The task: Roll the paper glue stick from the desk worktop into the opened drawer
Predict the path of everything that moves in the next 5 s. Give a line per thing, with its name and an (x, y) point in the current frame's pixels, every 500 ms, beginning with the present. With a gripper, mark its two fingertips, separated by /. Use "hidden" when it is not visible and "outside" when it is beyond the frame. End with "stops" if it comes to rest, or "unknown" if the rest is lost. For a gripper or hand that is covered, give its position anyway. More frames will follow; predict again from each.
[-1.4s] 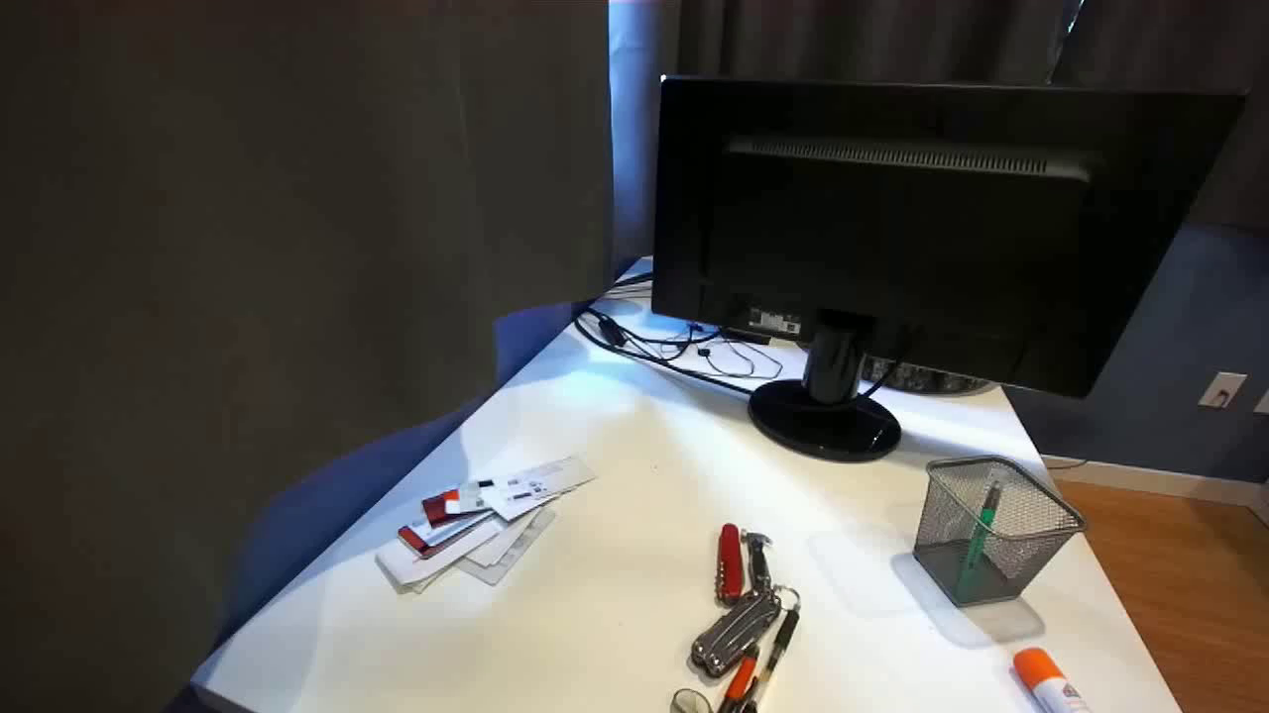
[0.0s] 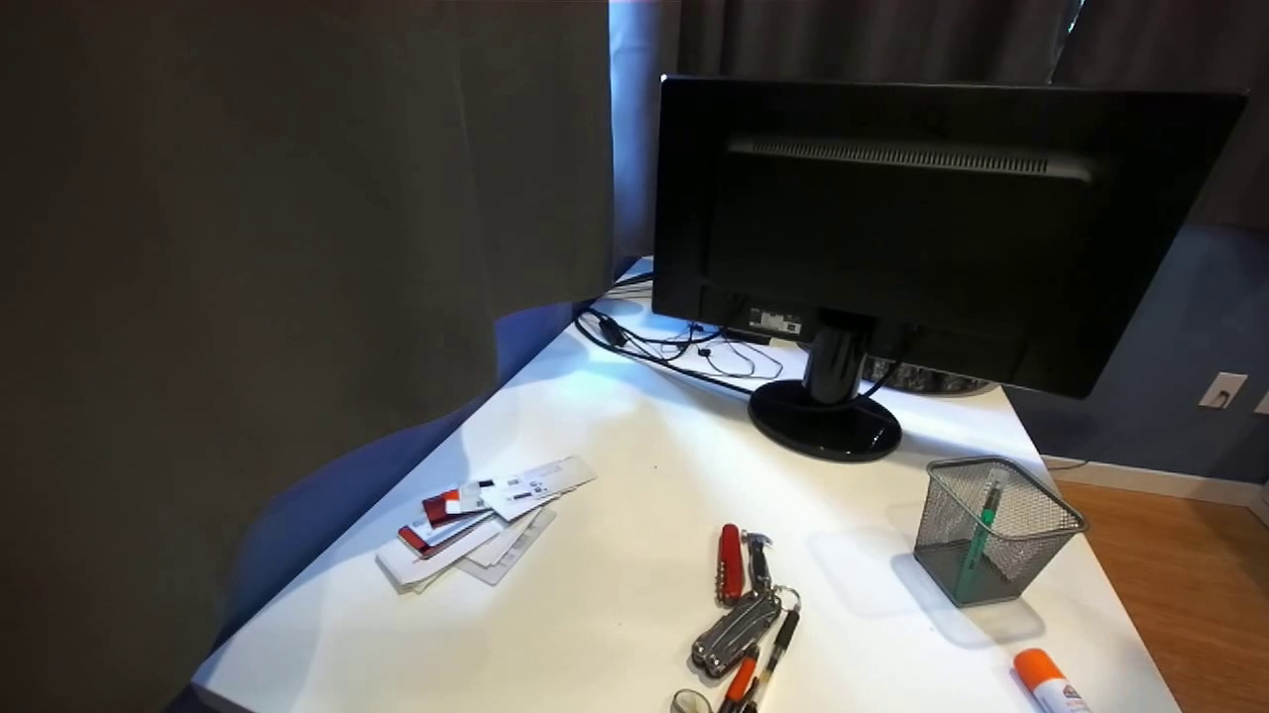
white glue stick with orange cap: (1053, 691) (1053, 691) (1053, 691) (1053, 691) (1053, 691) (1053, 691) (1053, 691) (1053, 691) (1058, 692) (1075, 693) (1121, 699)
gripper: outside outside outside outside (1223, 634)/(1139, 653) (1211, 697)/(1109, 705) (1197, 707)/(1086, 711) (1171, 698)/(1057, 700) (1166, 703)/(1049, 702) (1183, 703)/(1061, 696) outside/(1098, 710)

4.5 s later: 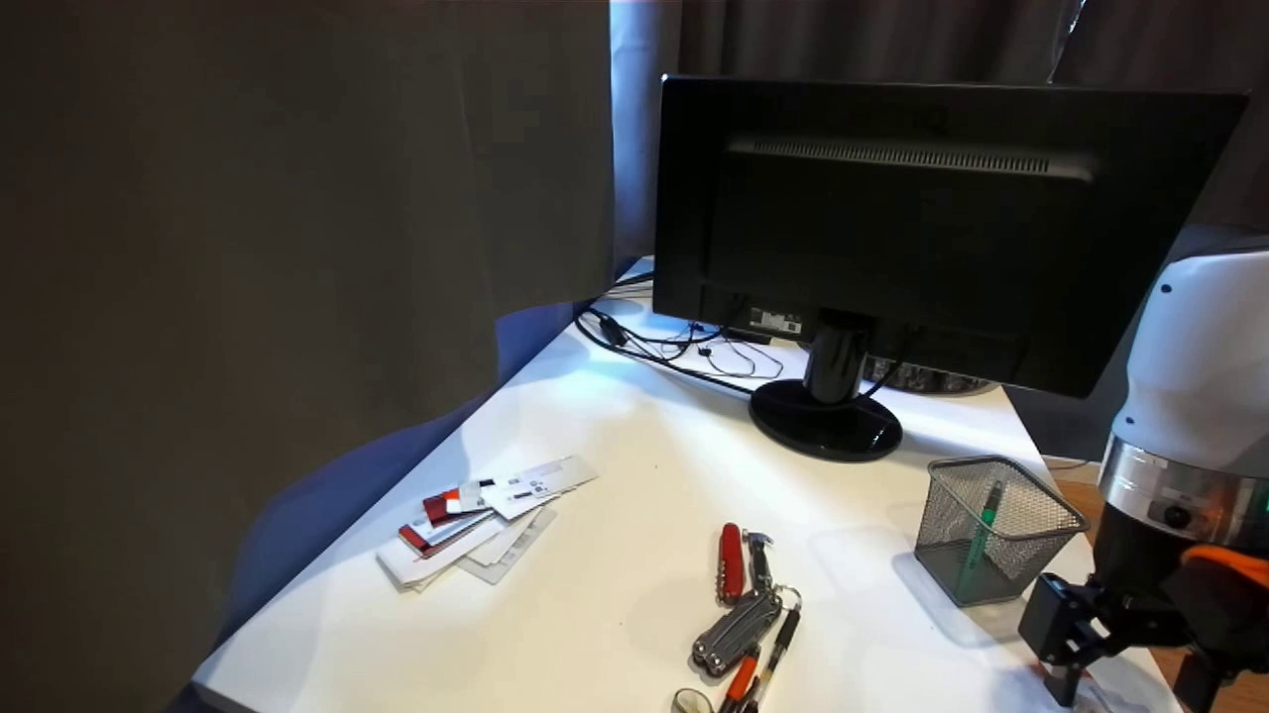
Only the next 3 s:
white glue stick with orange cap: (1077, 693) (1125, 699) (1178, 699) hidden hidden hidden hidden
gripper: (1185, 704)/(1062, 696) outside/(1101, 711) outside/(1151, 711) outside/(1179, 681) outside/(1192, 655) outside/(1256, 619) outside

